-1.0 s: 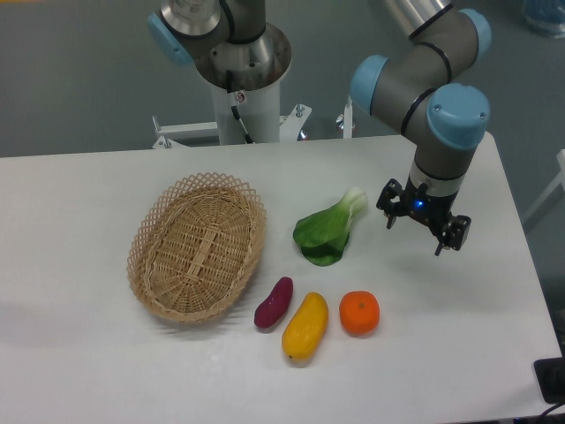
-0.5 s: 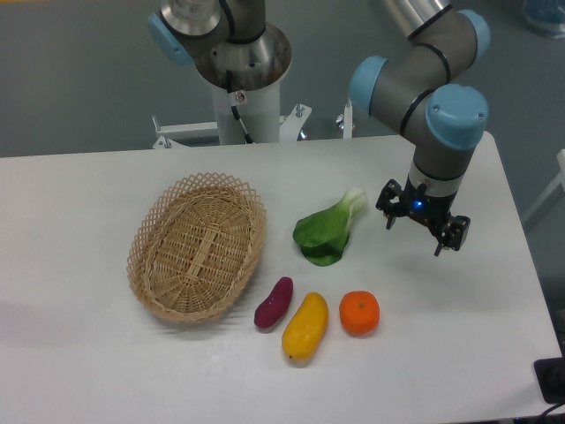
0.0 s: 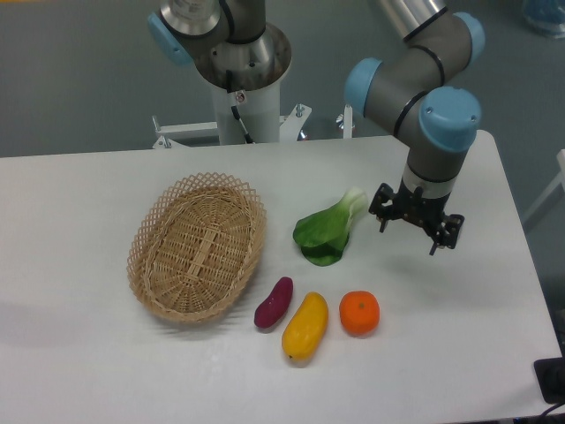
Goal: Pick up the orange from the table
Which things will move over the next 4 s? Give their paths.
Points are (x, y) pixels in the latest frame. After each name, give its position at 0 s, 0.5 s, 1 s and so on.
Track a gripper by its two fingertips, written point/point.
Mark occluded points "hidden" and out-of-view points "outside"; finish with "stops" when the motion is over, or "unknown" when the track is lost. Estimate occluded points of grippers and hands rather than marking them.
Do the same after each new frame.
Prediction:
orange: (359, 313) (359, 313) (359, 313) (359, 313) (364, 311) (369, 310) (383, 298) (404, 277) (426, 257)
gripper: (433, 248)/(386, 229) (404, 274)/(358, 255) (388, 290)/(343, 273) (387, 307)/(340, 293) (388, 322)/(341, 308) (384, 320)/(349, 310) (402, 305)/(366, 296) (420, 284)/(385, 270) (443, 265)/(406, 250)

